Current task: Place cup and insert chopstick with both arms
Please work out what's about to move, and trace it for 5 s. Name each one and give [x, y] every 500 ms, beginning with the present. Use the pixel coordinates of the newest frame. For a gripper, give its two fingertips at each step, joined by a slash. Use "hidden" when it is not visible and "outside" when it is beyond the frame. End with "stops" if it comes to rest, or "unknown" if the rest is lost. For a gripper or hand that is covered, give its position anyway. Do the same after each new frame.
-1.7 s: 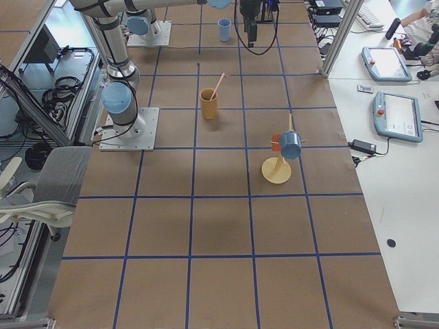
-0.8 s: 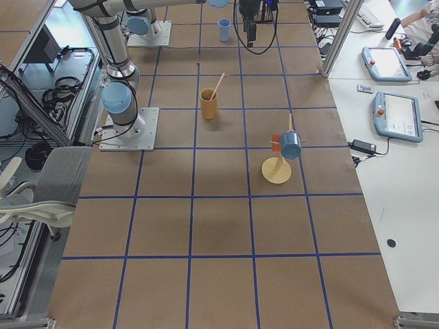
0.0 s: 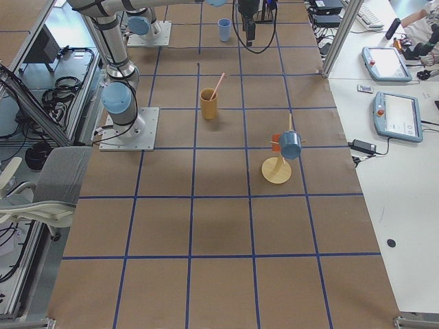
light blue cup: [224, 29] [224, 29] [224, 29] [225, 29] [225, 29] hidden hidden [250, 55] [254, 60] [257, 65] [258, 66]
robot's left gripper: outside outside/[228, 8] [223, 14]/[224, 22] [224, 20]/[225, 27] [225, 25]/[225, 27] [233, 25]/[233, 26] [243, 37]/[243, 37] [254, 53]/[254, 53] [257, 61]/[258, 62] [259, 40]/[264, 47] [248, 6]/[250, 14]
robot's right gripper: [246, 31]/[249, 46] [246, 31]/[249, 45] [245, 32]/[248, 46] [237, 42]/[240, 56] [226, 59]/[228, 73] [218, 74]/[219, 87] [219, 79]/[219, 87] [221, 80]/[221, 86] [221, 81]/[221, 85] [223, 81]/[223, 82] [222, 80]/[223, 82]

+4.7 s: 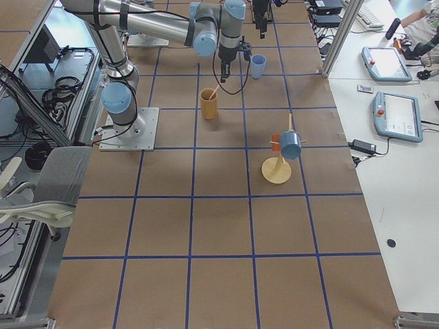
pink chopstick: [215, 92] [217, 82] [220, 72] [229, 58] [243, 41] [252, 34] [257, 39] [261, 45] [261, 50] [261, 55] [266, 59]
robot's left gripper: [258, 27]/[262, 36] outside/[242, 5] outside outside stops
robot's right gripper: [223, 81]/[223, 82] [222, 79]/[222, 80] [224, 67]/[224, 68] [239, 38]/[239, 40] [253, 18]/[253, 20] [261, 13]/[261, 14] [268, 20]/[268, 21] [265, 25]/[266, 27] [264, 33]/[265, 34] [263, 35]/[263, 38] [264, 28]/[265, 37]

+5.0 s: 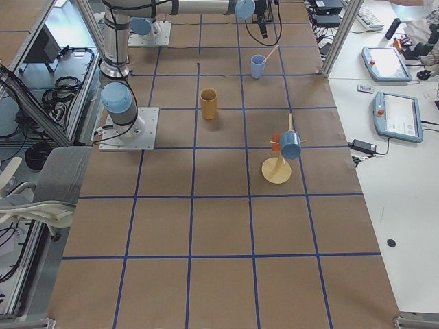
robot's right gripper: [264, 28]/[265, 38] [267, 25]/[269, 35] [266, 29]/[269, 38] [265, 30]/[268, 39] [264, 33]/[266, 42] [261, 35]/[264, 44] [251, 36]/[255, 47] [240, 37]/[245, 50] stops

